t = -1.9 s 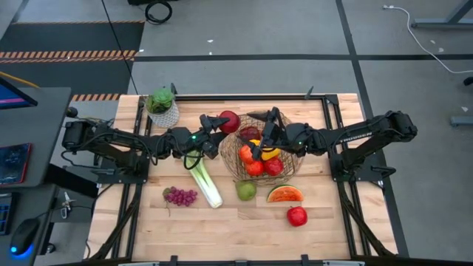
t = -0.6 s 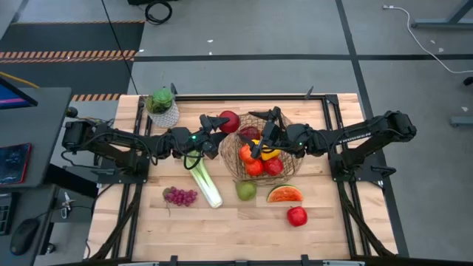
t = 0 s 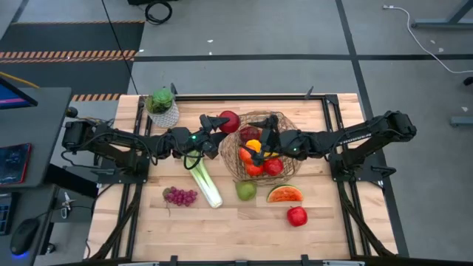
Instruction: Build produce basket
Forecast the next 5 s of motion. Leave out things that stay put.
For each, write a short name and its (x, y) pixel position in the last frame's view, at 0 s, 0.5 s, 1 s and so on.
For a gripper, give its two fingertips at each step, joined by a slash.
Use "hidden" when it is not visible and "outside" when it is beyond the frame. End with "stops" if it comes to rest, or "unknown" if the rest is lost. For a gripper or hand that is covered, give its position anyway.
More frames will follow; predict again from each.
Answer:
dark red apple: (229, 123) (229, 123) (229, 124) (230, 126) (231, 131) (233, 139) (228, 151) (221, 164) (219, 165) (218, 167) (221, 163)
robot's left gripper: (230, 119)/(231, 131) (230, 119)/(231, 131) (229, 118)/(232, 134) (226, 117)/(235, 136) (226, 123)/(235, 131) (231, 135)/(236, 139) (226, 130)/(228, 146) (224, 157)/(214, 179) (224, 155)/(215, 176) (223, 161)/(214, 178) (224, 161)/(217, 174)
robot's right gripper: (240, 144)/(248, 123) (243, 140)/(252, 120) (251, 141)/(261, 121) (266, 137)/(277, 118) (267, 134)/(279, 116) (268, 135)/(280, 117) (272, 132)/(285, 114) stops

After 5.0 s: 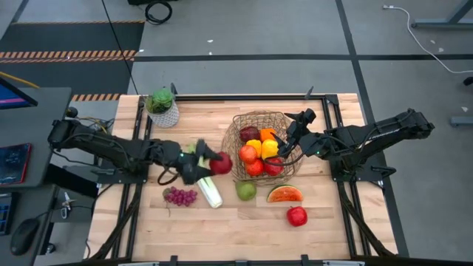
dark red apple: (221, 163) (240, 148) (256, 138) (263, 147) (263, 161) (261, 164) (259, 167) (264, 166) stops
robot's left gripper: (224, 161)/(217, 174) (236, 137)/(237, 157) (262, 125)/(261, 145) (265, 136)/(262, 155) (267, 149)/(264, 170) (268, 154)/(262, 174) (267, 155)/(260, 175) (257, 147)/(250, 168) (236, 158)/(230, 179) (230, 173)/(227, 194) (235, 191)/(232, 212)
robot's right gripper: (271, 133)/(284, 115) (269, 138)/(280, 119) (264, 143)/(274, 123) (265, 148)/(274, 128) (264, 156)/(271, 137) (256, 155)/(266, 137) (257, 159)/(267, 142) (273, 153)/(283, 136) (277, 155)/(285, 134) (272, 150)/(280, 129) (275, 163)/(281, 142)

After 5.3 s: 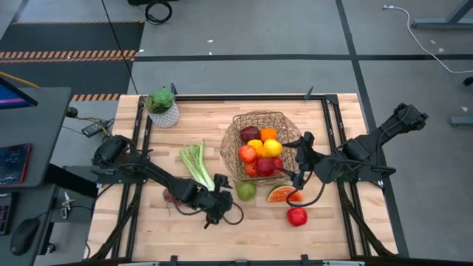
green pear: (246, 191) (246, 191) (247, 192) (248, 197) (249, 201) (249, 200) (249, 200) (249, 199) (249, 184) (250, 146) (250, 126)
robot's left gripper: (233, 188)/(229, 208) (237, 181)/(233, 199) (241, 181)/(238, 200) (242, 192)/(237, 211) (242, 191)/(239, 210) (243, 191)/(241, 210) (242, 194)/(242, 205) (243, 197)/(241, 206) (243, 182)/(242, 192) (245, 142)/(245, 151) (244, 118)/(245, 128)
robot's right gripper: (277, 168)/(282, 146) (279, 175)/(283, 152) (280, 176)/(285, 154) (280, 176)/(285, 154) (280, 176)/(285, 154) (280, 176)/(285, 154) (280, 176)/(285, 154) (281, 177)/(285, 155) (282, 171)/(289, 149) (281, 153)/(292, 133) (274, 127)/(286, 109)

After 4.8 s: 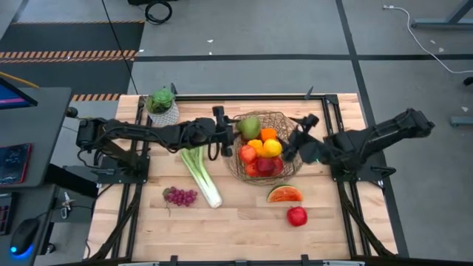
green pear: (249, 128) (251, 122) (249, 132) (248, 147) (249, 152) (250, 147) (255, 135) (261, 137) (273, 141) (266, 132) (266, 132)
robot's left gripper: (242, 122)/(243, 132) (245, 113)/(243, 120) (250, 123)/(246, 122) (252, 144)/(249, 137) (252, 148)/(250, 144) (252, 135)/(248, 144) (253, 131)/(250, 142) (258, 136)/(254, 147) (257, 136)/(256, 145) (256, 128)/(257, 135) (255, 142)/(253, 150)
robot's right gripper: (277, 137)/(289, 119) (274, 117)/(286, 99) (278, 109)/(291, 93) (277, 109)/(291, 93) (277, 109)/(291, 93) (276, 112)/(289, 96) (279, 120)/(291, 103) (283, 125)/(294, 108) (284, 128)/(295, 111) (283, 134)/(293, 117) (279, 164)/(283, 145)

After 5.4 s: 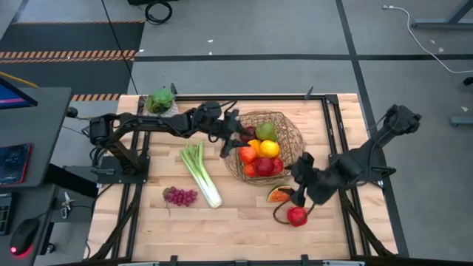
red pomegranate: (297, 216) (297, 216) (297, 216) (297, 216) (297, 216) (295, 213) (287, 196) (279, 173) (277, 163) (275, 154) (273, 146)
robot's left gripper: (252, 136)/(250, 145) (250, 139)/(248, 147) (238, 134)/(236, 143) (232, 144)/(231, 153) (230, 160)/(227, 169) (227, 162)/(224, 172) (228, 156)/(226, 165) (231, 143)/(230, 153) stops
robot's right gripper: (279, 188)/(285, 168) (282, 209)/(292, 190) (290, 218)/(306, 205) (293, 225)/(310, 215) (295, 227)/(311, 216) (295, 224)/(308, 211) (284, 207)/(294, 189) (279, 183)/(284, 162) (278, 170)/(275, 151) (280, 156)/(271, 140) (283, 149)/(269, 139)

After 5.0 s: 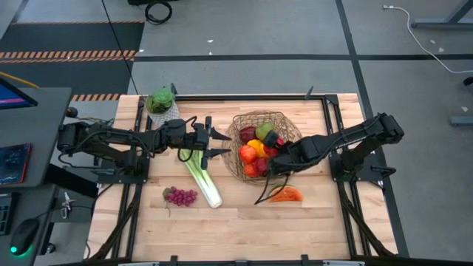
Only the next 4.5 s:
red pomegranate: (273, 146) (274, 143) (269, 142) (260, 135) (255, 129) (251, 124) (248, 124) (246, 127) (247, 132) (247, 134)
robot's right gripper: (283, 149)/(269, 139) (284, 139)/(266, 138) (281, 140)/(264, 139) (259, 140)/(262, 122) (254, 142)/(262, 125) (247, 131)/(254, 115) (244, 134)/(250, 118) (245, 140)/(249, 125) (251, 145)/(253, 129) (261, 133)/(266, 116)

